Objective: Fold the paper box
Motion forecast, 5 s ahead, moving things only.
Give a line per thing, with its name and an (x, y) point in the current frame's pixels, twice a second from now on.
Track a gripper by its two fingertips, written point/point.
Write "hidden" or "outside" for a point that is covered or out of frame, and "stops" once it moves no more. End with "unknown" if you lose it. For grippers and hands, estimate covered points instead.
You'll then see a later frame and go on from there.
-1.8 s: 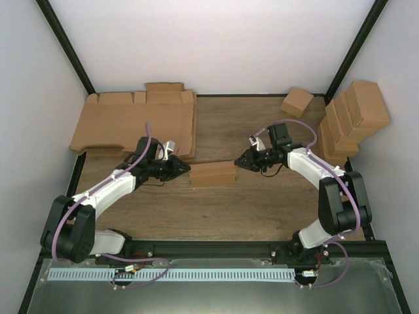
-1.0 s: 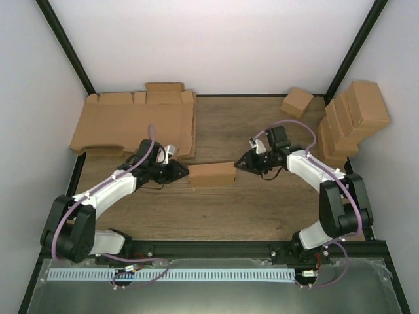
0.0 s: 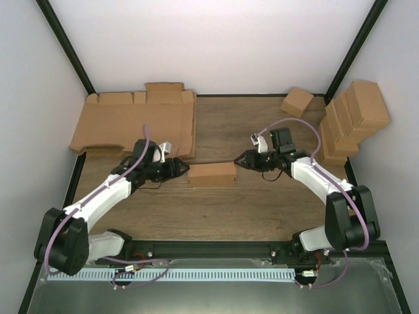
brown cardboard box: (212, 175) (212, 175) (212, 188) (213, 194) (212, 194) (209, 195) (209, 194) (209, 191) (262, 121) (314, 94) (303, 125)
robot's left gripper: (179, 171)/(189, 168) (185, 177)/(192, 175) (187, 200)/(195, 197) (187, 199)/(195, 195) (188, 195)/(190, 194) (185, 194)/(186, 194) (185, 194)/(186, 194) (182, 196)/(187, 194) (162, 153)/(181, 151) (167, 157)/(186, 157) (171, 161)/(189, 161)
robot's right gripper: (235, 162)/(241, 163) (231, 169)/(237, 170) (238, 194)/(244, 196) (234, 183)/(244, 186) (233, 190)/(245, 195) (229, 192)/(239, 200) (229, 192)/(237, 200) (229, 193)/(234, 199) (260, 129)/(264, 135) (340, 96)/(341, 108) (303, 122)/(304, 132)

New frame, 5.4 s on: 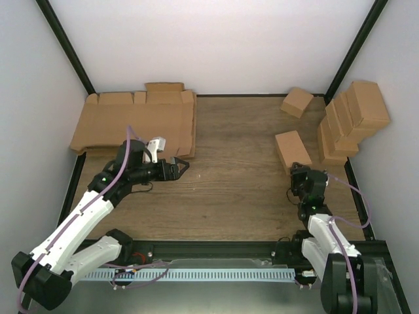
brown cardboard box: (293, 152) (306, 148) (310, 147) (310, 147) (310, 145) stops
robot's left gripper: (171, 166)/(189, 165) (171, 167)/(189, 166) (173, 167)/(191, 166) (175, 167)/(193, 167) (177, 168)/(195, 168) (177, 168)/(195, 169) (177, 169)/(195, 169) (175, 169)/(194, 169) (149, 155)/(173, 158) (122, 148)/(147, 145) (118, 146)/(142, 144)
robot's right gripper: (295, 162)/(296, 172) (310, 145)/(310, 166) (287, 150)/(301, 166) (282, 164)/(300, 175) (290, 157)/(305, 167) (295, 155)/(309, 166) (300, 155)/(315, 167) (284, 145)/(304, 157) (268, 145)/(293, 145) (277, 150)/(301, 150) (272, 149)/(294, 147)

